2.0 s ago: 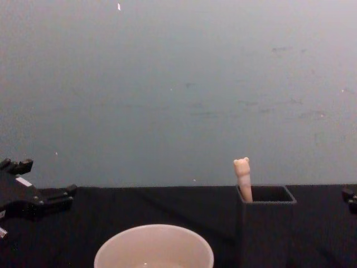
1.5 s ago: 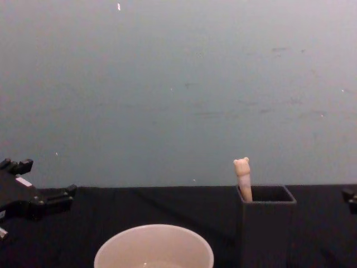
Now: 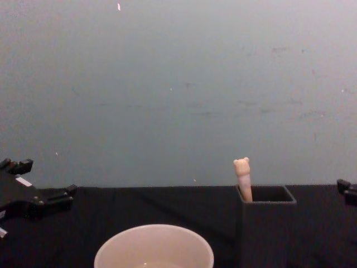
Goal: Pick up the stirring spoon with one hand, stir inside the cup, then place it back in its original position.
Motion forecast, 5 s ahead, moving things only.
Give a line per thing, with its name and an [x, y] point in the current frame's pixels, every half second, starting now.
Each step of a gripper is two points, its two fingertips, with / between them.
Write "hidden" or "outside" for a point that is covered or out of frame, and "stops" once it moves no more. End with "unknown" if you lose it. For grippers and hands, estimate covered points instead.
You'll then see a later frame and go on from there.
metal spoon with peach bear handle: [250, 216] [250, 216] [250, 216] [250, 216] [250, 216] [250, 216] [250, 216] [250, 216] [250, 216] [251, 214] [253, 197]
robot's right gripper: [344, 185]/outside [323, 160]/outside [277, 164]/[321, 147] [249, 169]/[293, 153] [229, 177]/[273, 162] [222, 183]/[265, 168] [215, 182]/[258, 168] [216, 182]/[256, 168] [226, 179]/[247, 172] [233, 176]/[243, 173] [241, 158]/[252, 155]

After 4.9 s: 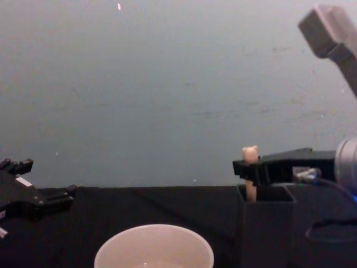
metal spoon with peach bear handle: [252, 207] [258, 159] [260, 112] [232, 108] [201, 129] [180, 161] [171, 186] [165, 203] [160, 208] [158, 213] [168, 213]
robot's right gripper: [239, 165]/[249, 162] [249, 112]/[260, 110] [255, 59]/[265, 59] [222, 44]/[232, 45] [186, 70]/[195, 69] [164, 107]/[173, 104] [157, 139]/[167, 134] [151, 158]/[161, 154] [147, 165]/[156, 160] [144, 170]/[153, 165] [155, 168]/[165, 163]

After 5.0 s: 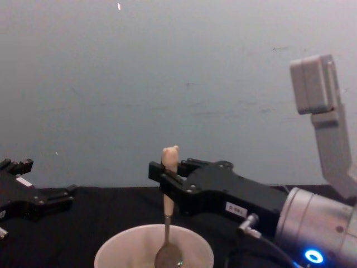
metal spoon with peach bear handle: [168, 213] [182, 220] [172, 216] [161, 211] [151, 207] [175, 211] [166, 226] [164, 219] [161, 212] [168, 211] [170, 227]
robot's right gripper: [155, 168]/[165, 163] [169, 174]/[178, 168] [148, 179]/[158, 173] [124, 174]/[134, 169] [139, 163]/[148, 159] [164, 165]/[173, 160] [153, 177]/[163, 172] [132, 174]/[143, 169] [132, 165]/[142, 160] [157, 166]/[167, 162] [161, 181]/[171, 176]

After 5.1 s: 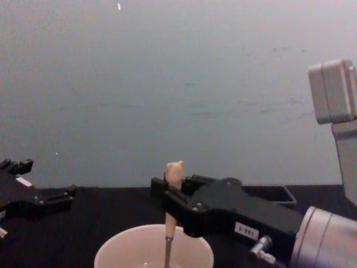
metal spoon with peach bear handle: [170, 231] [148, 228] [139, 218] [158, 212] [163, 190] [207, 159] [250, 128] [274, 126] [268, 160] [264, 197] [262, 210]
robot's right gripper: [158, 183]/[168, 178] [136, 180]/[146, 176] [127, 172]/[138, 168] [146, 168]/[156, 164] [154, 142]/[164, 139] [191, 63]/[201, 61] [255, 34]/[264, 33] [265, 78]/[274, 76] [257, 115]/[266, 113] [254, 153]/[263, 150] [251, 168]/[260, 165]

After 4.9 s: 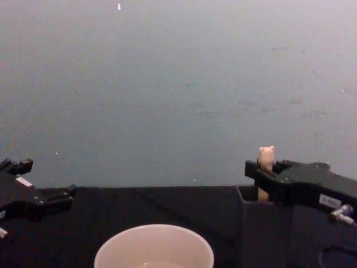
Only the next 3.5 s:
metal spoon with peach bear handle: [263, 209] [262, 215] [254, 215] [247, 216] stops
robot's right gripper: [251, 166]/[260, 163] [251, 173]/[260, 169] [247, 173]/[262, 167] [237, 176]/[271, 163] [248, 124]/[289, 117] [308, 126]/[352, 121] [305, 208]/[349, 197] [305, 205]/[348, 194]

